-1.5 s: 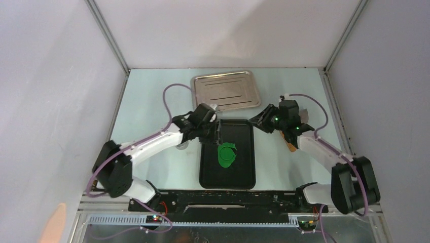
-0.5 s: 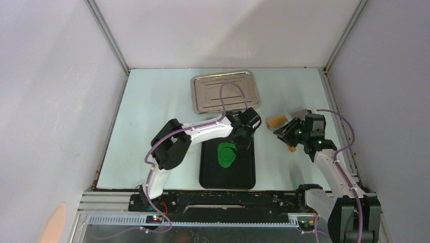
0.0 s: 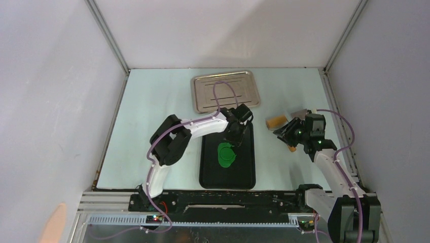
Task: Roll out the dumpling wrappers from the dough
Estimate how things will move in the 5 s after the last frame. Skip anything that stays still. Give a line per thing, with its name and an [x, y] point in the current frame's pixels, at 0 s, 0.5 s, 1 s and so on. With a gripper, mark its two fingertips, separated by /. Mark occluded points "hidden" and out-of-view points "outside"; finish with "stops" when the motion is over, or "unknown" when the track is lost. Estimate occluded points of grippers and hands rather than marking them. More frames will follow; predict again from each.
robot's left gripper: [232, 143]/[238, 145] [221, 139]/[227, 140] [220, 131]/[225, 132] [236, 145]/[238, 146] [226, 141]/[228, 142] [217, 145]/[219, 146] [218, 145]/[220, 145] [222, 143]/[224, 143] [217, 146]/[219, 146] [229, 138]/[231, 138] [225, 146]/[227, 146]
robot's right gripper: [275, 132]/[278, 135] [274, 132]/[278, 136] [274, 132]/[278, 136] [274, 132]/[278, 136] [265, 134]/[267, 136] [243, 145]/[243, 145] [240, 145]/[240, 145] [250, 146]/[250, 146] stops

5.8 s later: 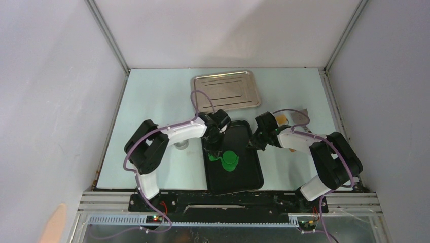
robot's left gripper: [216, 156]/[217, 156] [218, 165]/[219, 166] [213, 135]/[215, 134] [212, 138]/[213, 138] [212, 139]/[214, 138] stops
robot's right gripper: [248, 145]/[248, 145] [248, 145]/[248, 145] [239, 140]/[239, 140] [219, 148]/[219, 148] [219, 154]/[219, 154] [219, 161]/[219, 161] [231, 173]/[231, 173] [225, 161]/[225, 161] [217, 152]/[217, 152] [219, 158]/[219, 158] [222, 162]/[222, 162]

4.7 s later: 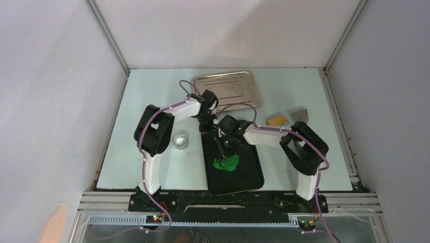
robot's right gripper: [221, 160]/[221, 160] [225, 168]/[225, 168] [235, 175]/[235, 175] [219, 161]/[219, 161] [218, 158]/[218, 158] [220, 160]/[220, 160] [222, 163]/[222, 163] [223, 167]/[223, 167] [229, 172]/[229, 172] [233, 170]/[233, 170] [223, 166]/[223, 166]

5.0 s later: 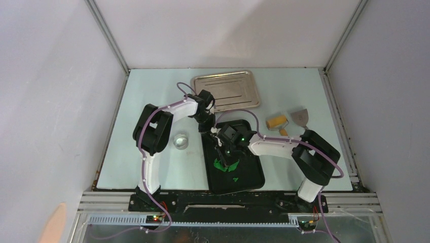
green dough: [228, 160] [228, 160] [232, 158] [237, 154] stops
robot's right gripper: [223, 167]/[223, 167] [228, 166]/[228, 166] [239, 162]/[239, 162] [248, 158]/[248, 158] [252, 153]/[252, 153] [244, 160]/[244, 160] [247, 155]/[247, 155] [251, 148]/[251, 148] [254, 146]/[254, 146] [256, 157]/[257, 157] [257, 143]/[264, 144]

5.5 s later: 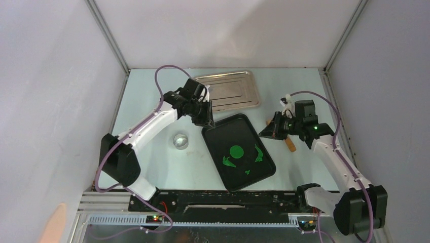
metal scraper with wooden handle: hidden hidden hidden [306, 128] [308, 128] [310, 128] [305, 121] [300, 113] [298, 116] stops
robot's left gripper: [211, 126]/[214, 126] [202, 123]/[212, 123] [193, 117]/[204, 117] [187, 121]/[200, 122] [184, 122]/[197, 124] [182, 122]/[195, 123] [190, 124]/[202, 125] stops
robot's right gripper: [259, 134]/[259, 134] [255, 131]/[257, 134] [298, 118]/[311, 121] [307, 125]/[324, 129] [302, 136]/[318, 137] [311, 136]/[312, 136] [305, 125]/[307, 125] [300, 119]/[302, 119] [300, 115]/[306, 115] [300, 119]/[309, 121] [295, 129]/[303, 131]

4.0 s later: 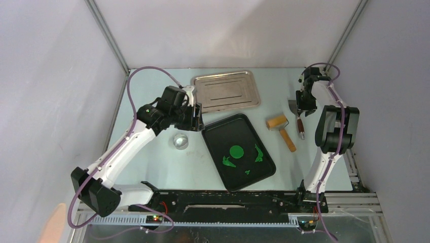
metal scraper with wooden handle: [298, 117] [298, 117] [298, 117] [301, 118] [303, 120] [302, 122] [302, 124] [302, 125] [303, 125] [303, 123] [300, 119]
robot's right gripper: [300, 115]/[306, 115] [299, 120]/[309, 122] [295, 129]/[303, 131] [299, 130]/[302, 130] [304, 129]/[307, 129] [303, 131]/[307, 132] [303, 126]/[312, 128] [303, 125]/[317, 130] [298, 140]/[305, 143] [301, 138]/[305, 139] [300, 127]/[305, 128]

